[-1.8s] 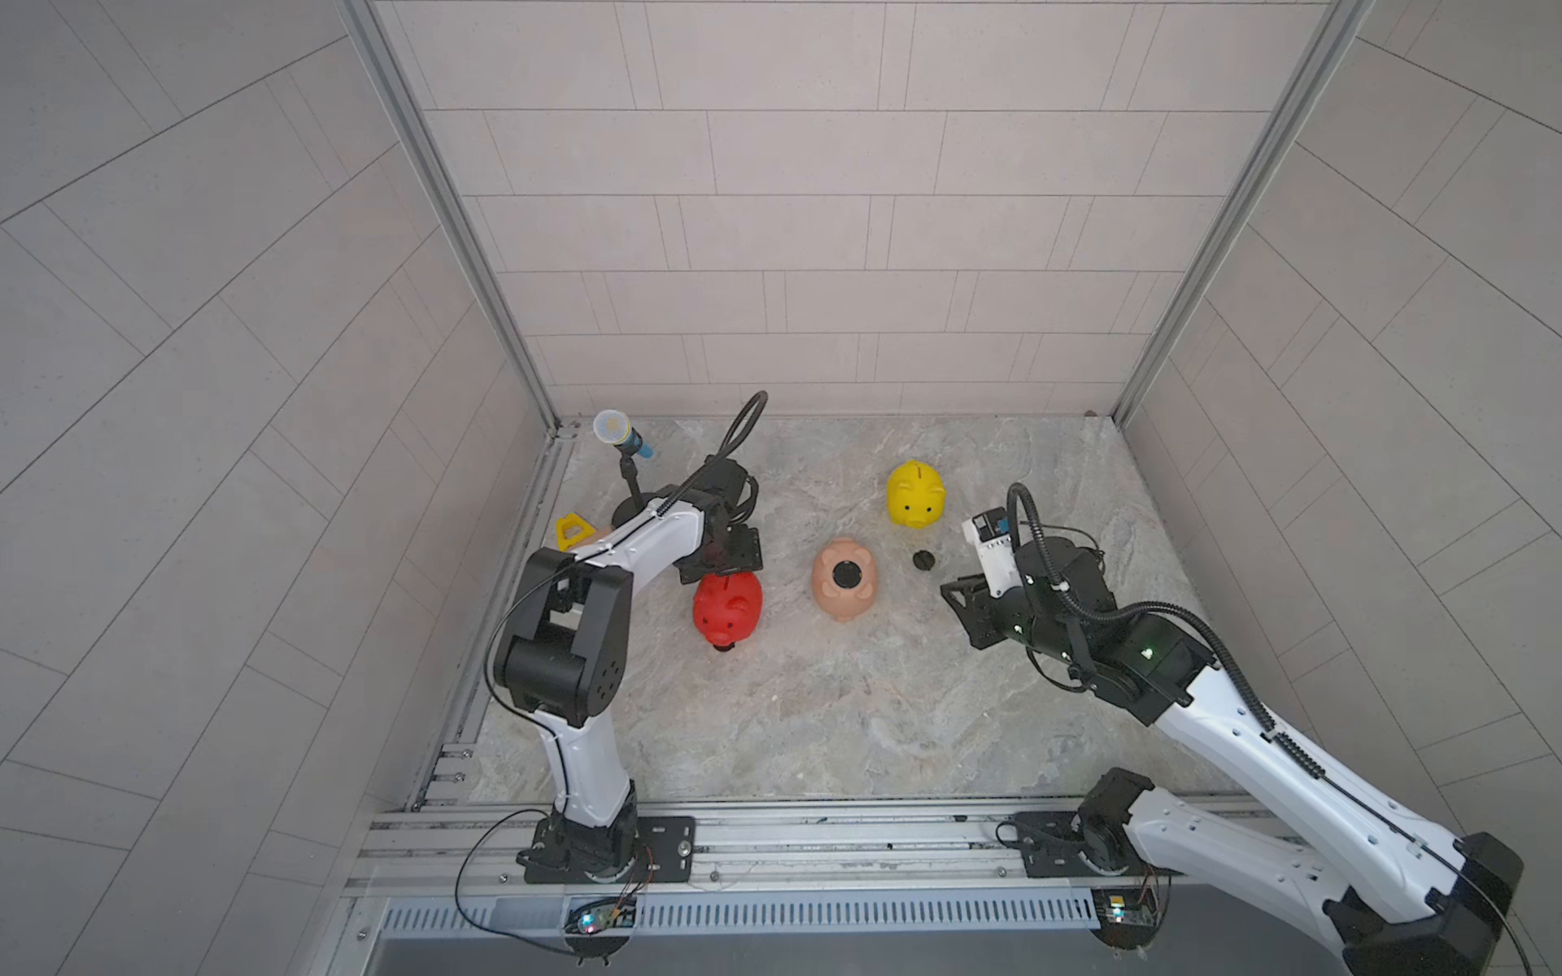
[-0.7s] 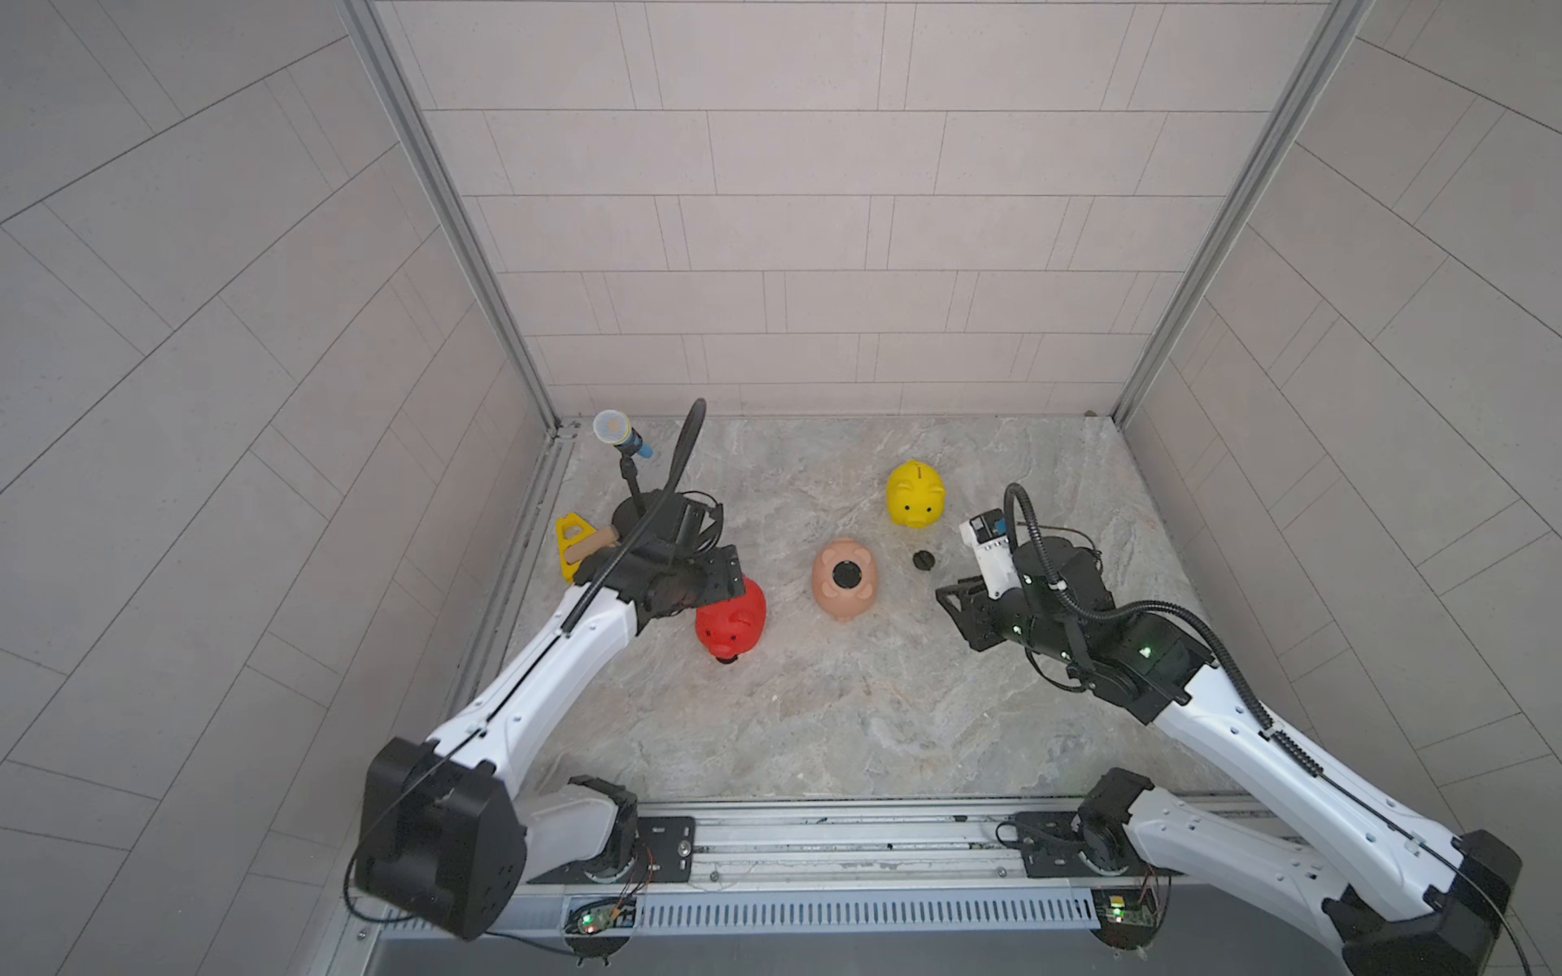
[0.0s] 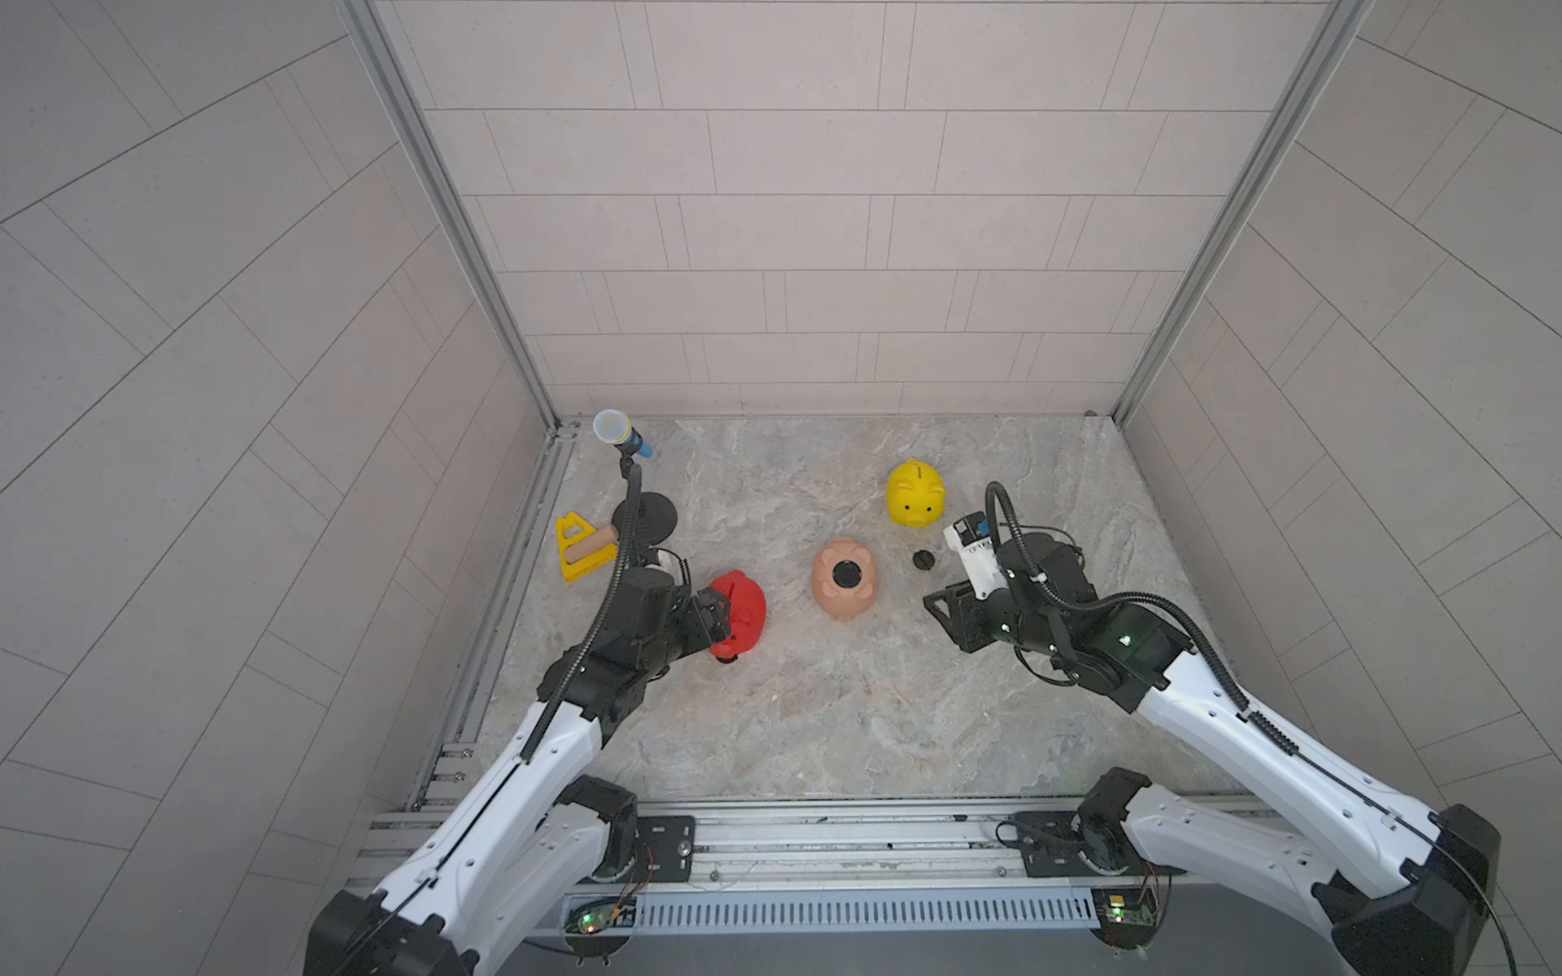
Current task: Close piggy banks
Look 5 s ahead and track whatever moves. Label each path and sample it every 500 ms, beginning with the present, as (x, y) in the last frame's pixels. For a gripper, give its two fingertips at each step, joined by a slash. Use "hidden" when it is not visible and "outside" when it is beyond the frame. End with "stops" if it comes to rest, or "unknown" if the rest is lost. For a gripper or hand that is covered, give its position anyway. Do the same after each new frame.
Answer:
left gripper: (720, 637)/(725, 600) (719, 631)/(724, 595) (718, 627)/(722, 591) (716, 630)/(718, 596) (711, 635)/(714, 601) (706, 637)/(711, 603) (694, 625)/(701, 591) (684, 611)/(693, 581) (676, 610)/(686, 578) (671, 619)/(678, 590) (668, 627)/(673, 600)

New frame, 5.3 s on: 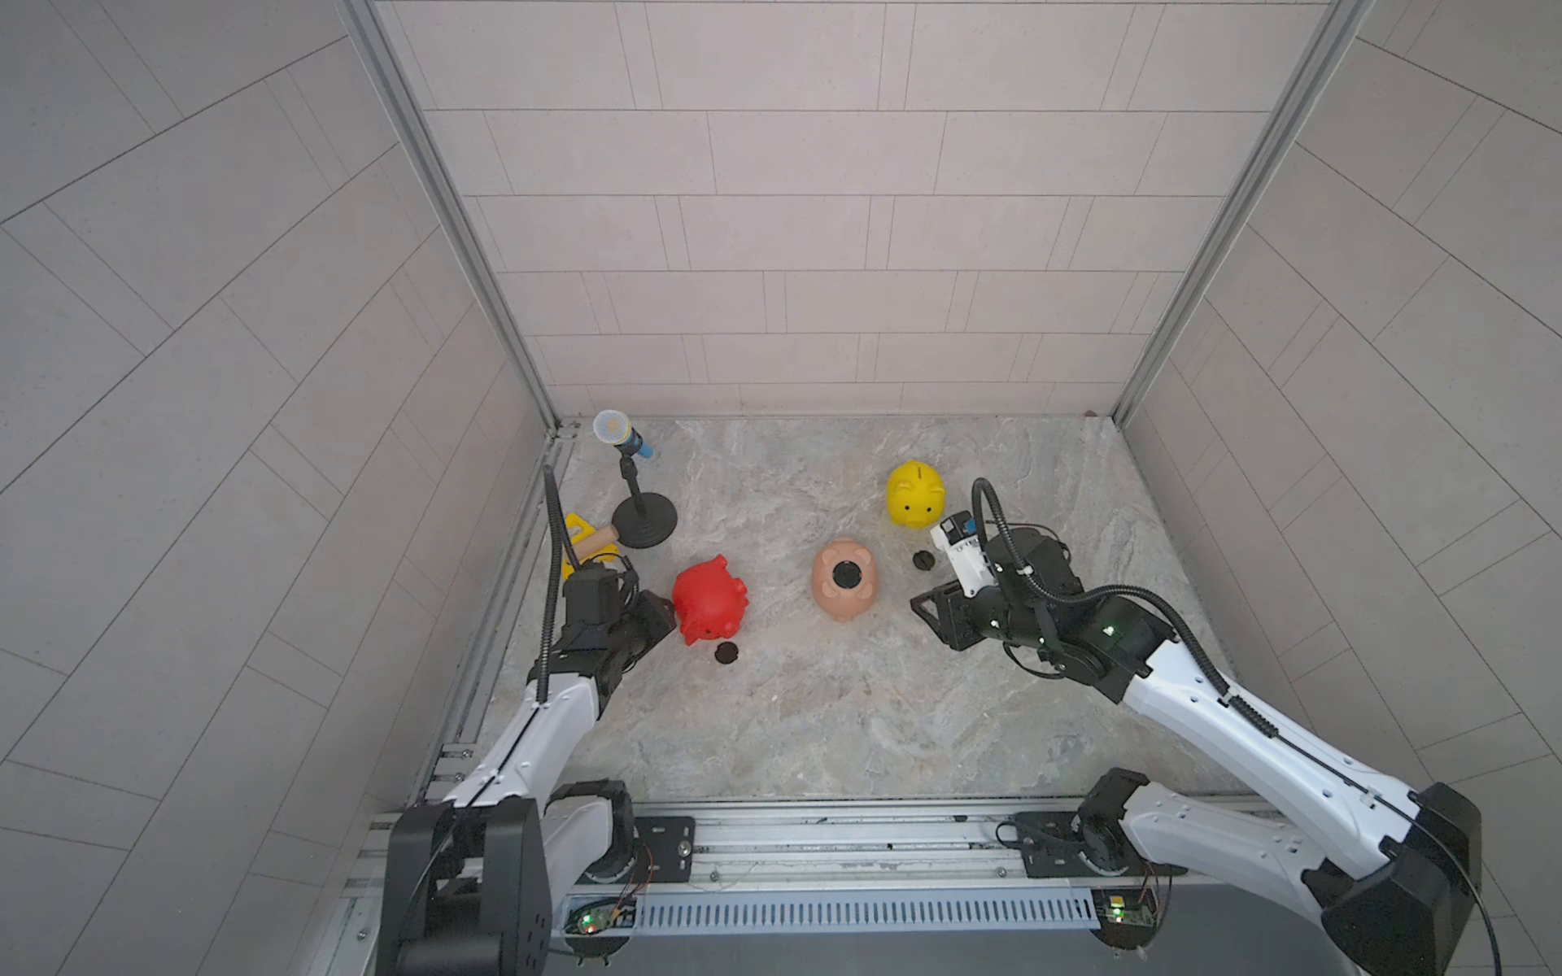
right gripper: (913, 600)/(952, 647) (896, 608)/(937, 649) (807, 608)/(843, 639) (744, 590)/(773, 615) (720, 587)/(745, 609) (717, 589)/(742, 610) (715, 590)/(742, 610) stops

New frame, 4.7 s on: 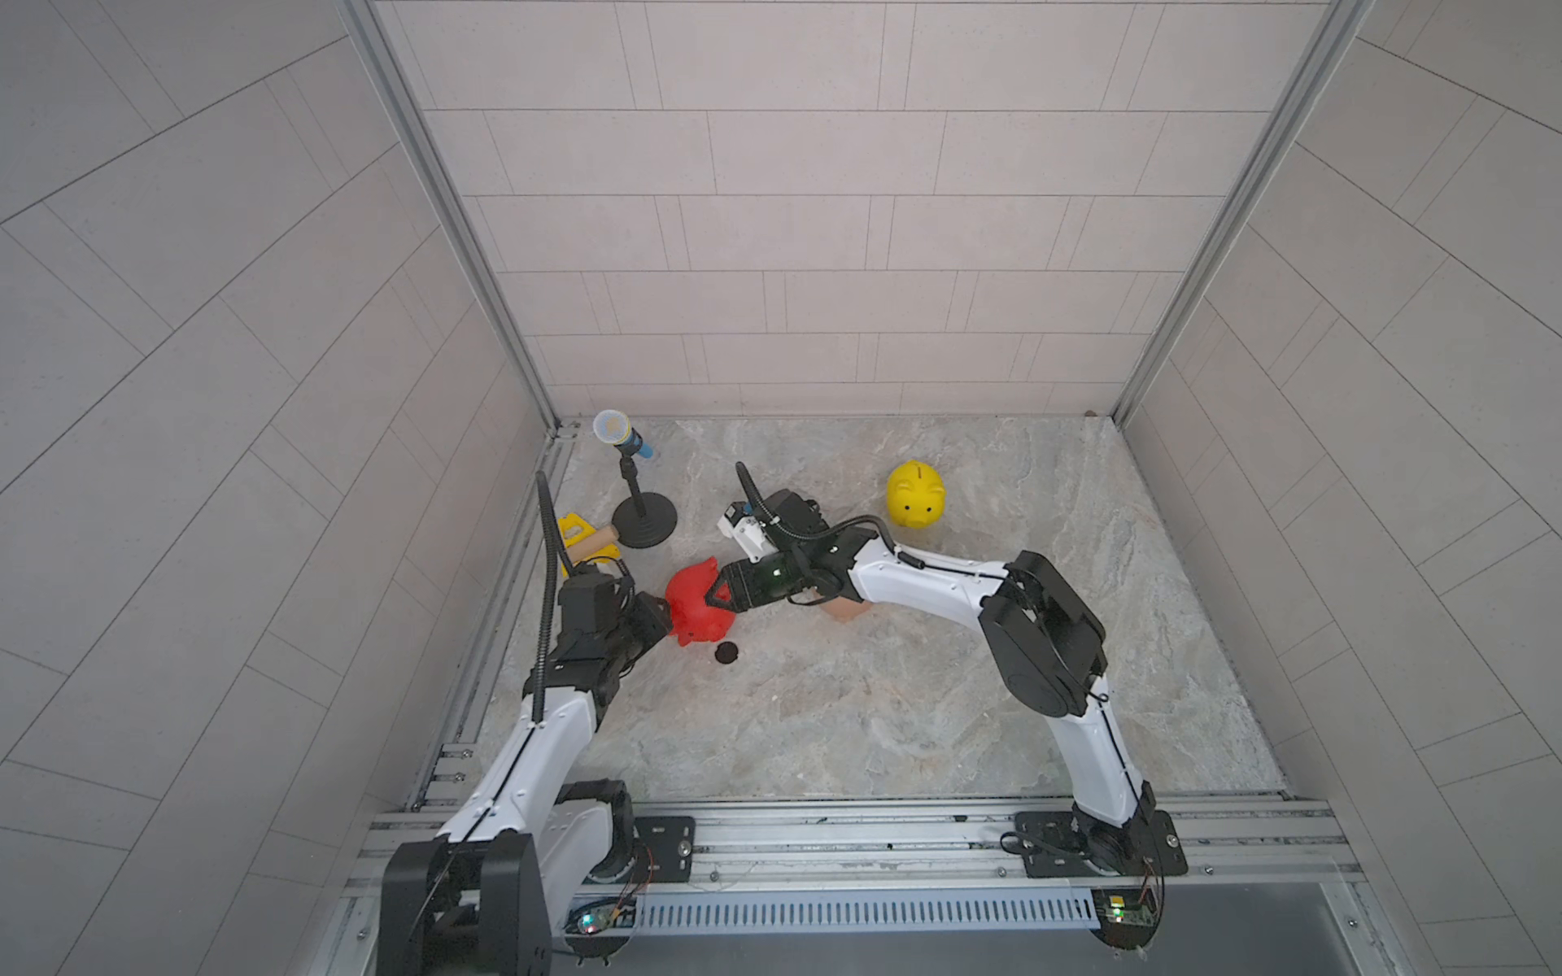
right gripper: (705, 595)/(732, 612) (705, 598)/(732, 615) (703, 600)/(730, 617) (698, 600)/(727, 617) (689, 602)/(719, 618) (674, 601)/(705, 617) (663, 592)/(695, 609) (668, 594)/(700, 611) (686, 596)/(720, 615) (716, 597)/(746, 619) (752, 615)/(777, 639)

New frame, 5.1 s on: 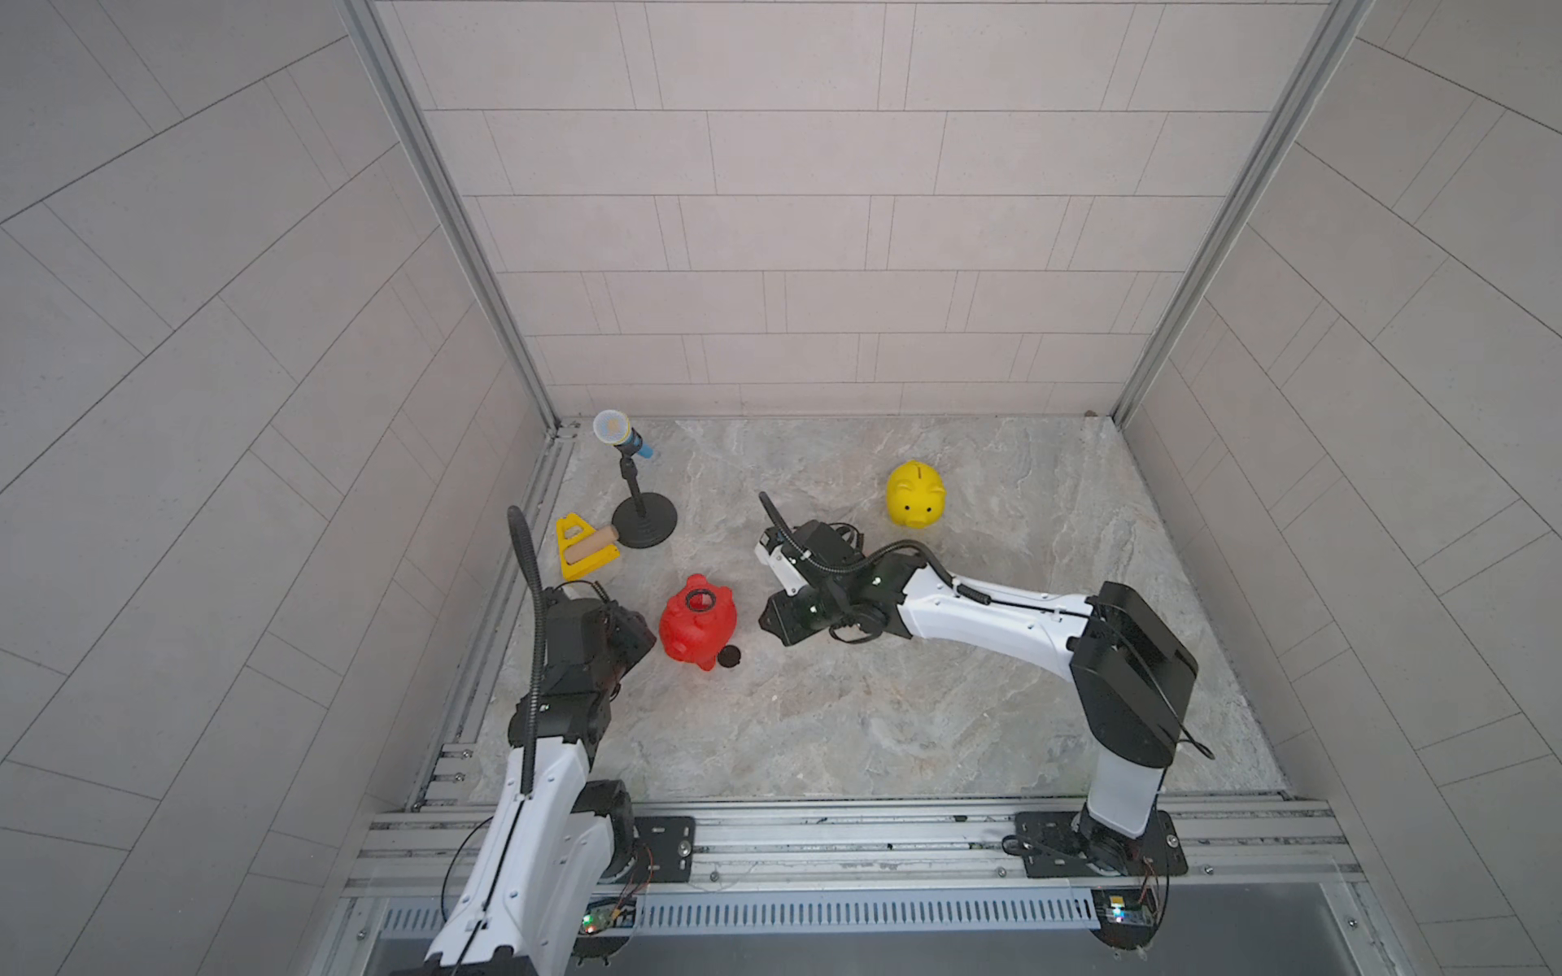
black round plug: (730, 656) (730, 656) (730, 656) (730, 656) (730, 656) (730, 656) (730, 656) (736, 666) (760, 684) (780, 694) (781, 688)
right gripper: (759, 620)/(783, 644) (752, 654)/(779, 676) (725, 654)/(754, 678) (722, 651)/(749, 676) (722, 651)/(747, 673) (722, 651)/(747, 673) (722, 651)/(747, 673) (729, 661)/(753, 682) (753, 677)/(775, 697) (773, 689)/(797, 708) (755, 665)/(781, 687)

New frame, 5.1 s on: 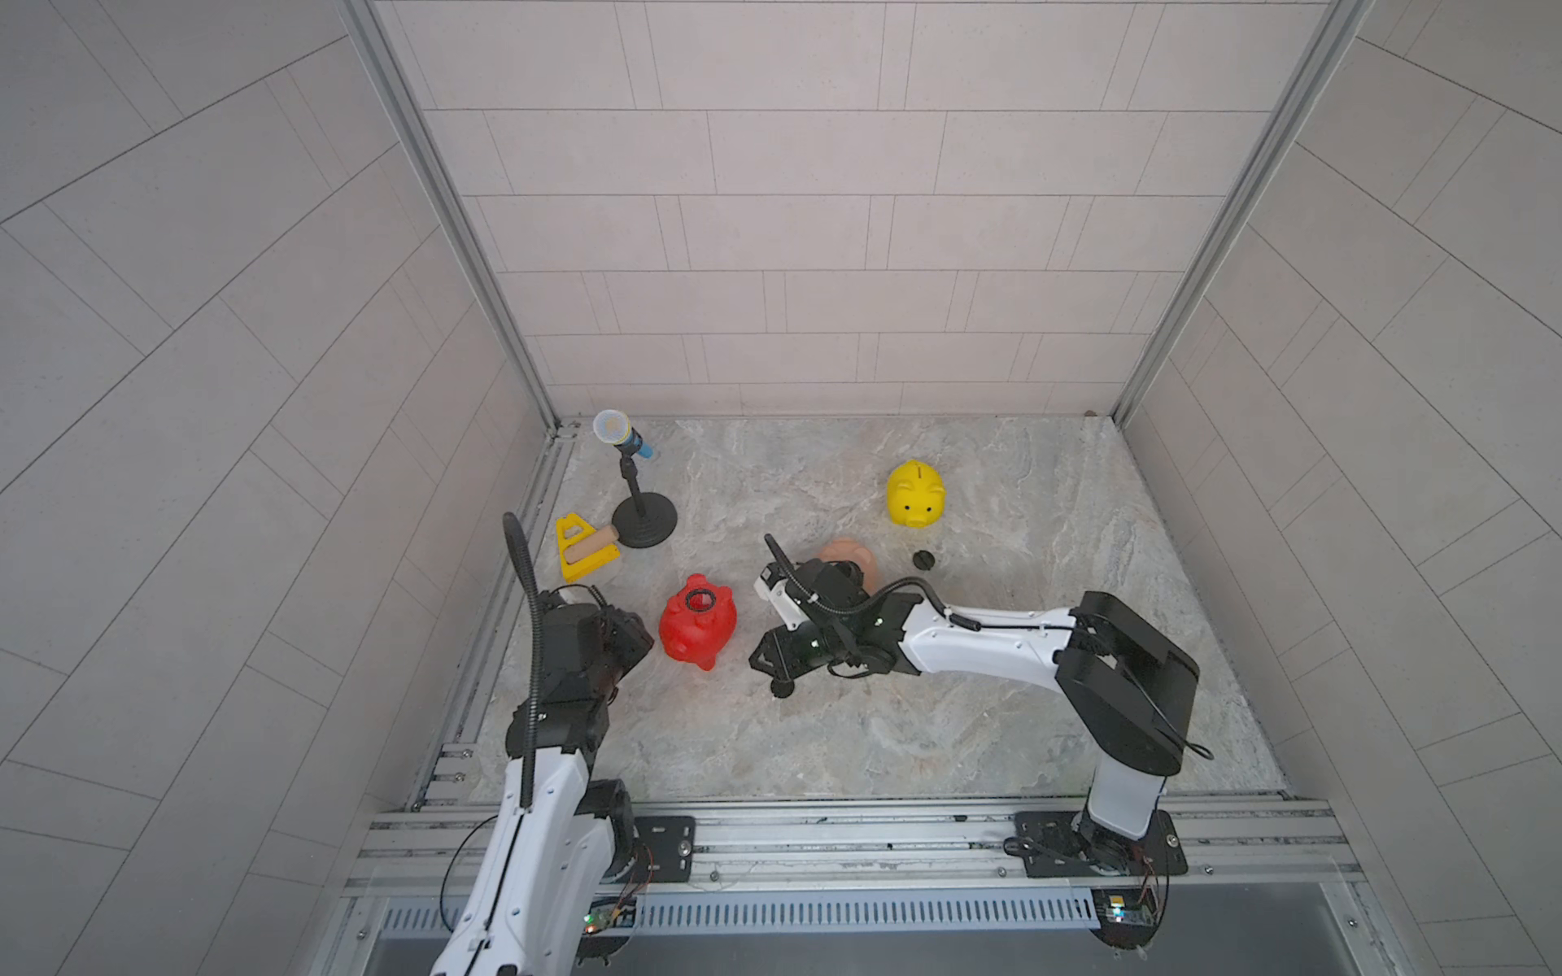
left gripper: (647, 651)/(644, 625) (647, 652)/(644, 628) (650, 655)/(646, 631) (655, 661)/(652, 636) (658, 659)/(656, 633) (659, 656)/(660, 632) (660, 654)/(662, 630) (662, 648)/(664, 624) (664, 641)/(666, 616) (658, 635)/(666, 605) (652, 630)/(669, 593)
right gripper: (749, 659)/(776, 681) (731, 588)/(756, 610) (718, 568)/(742, 590) (718, 577)/(742, 596) (717, 581)/(742, 599) (716, 585)/(742, 604) (719, 591)/(743, 611) (721, 595)/(746, 614) (722, 601)/(749, 619) (720, 609)/(749, 624) (715, 620)/(744, 637)

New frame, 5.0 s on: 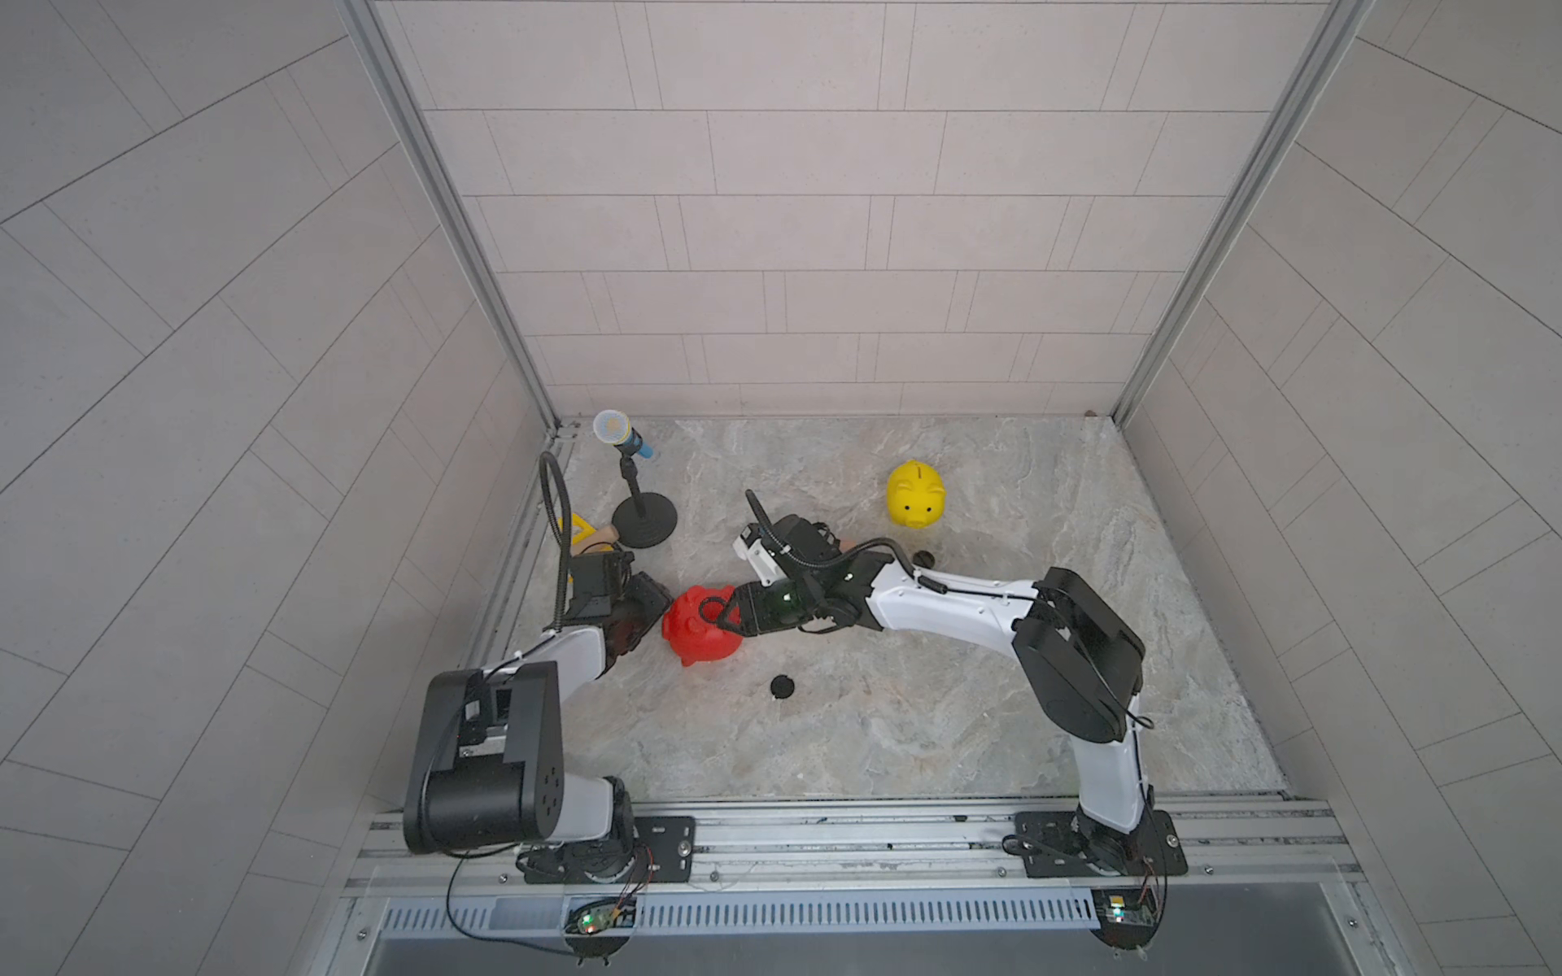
left gripper: (652, 630)/(669, 593) (649, 627)/(669, 588) (632, 625)/(659, 588) (651, 640)/(657, 609) (667, 652)/(659, 625) (669, 660)/(660, 631) (669, 657)/(662, 627) (671, 651)/(664, 622) stops
right gripper: (715, 620)/(744, 637) (713, 625)/(742, 642) (715, 622)/(744, 639) (724, 615)/(753, 634) (727, 606)/(755, 627) (718, 591)/(747, 612) (711, 579)/(739, 600) stops

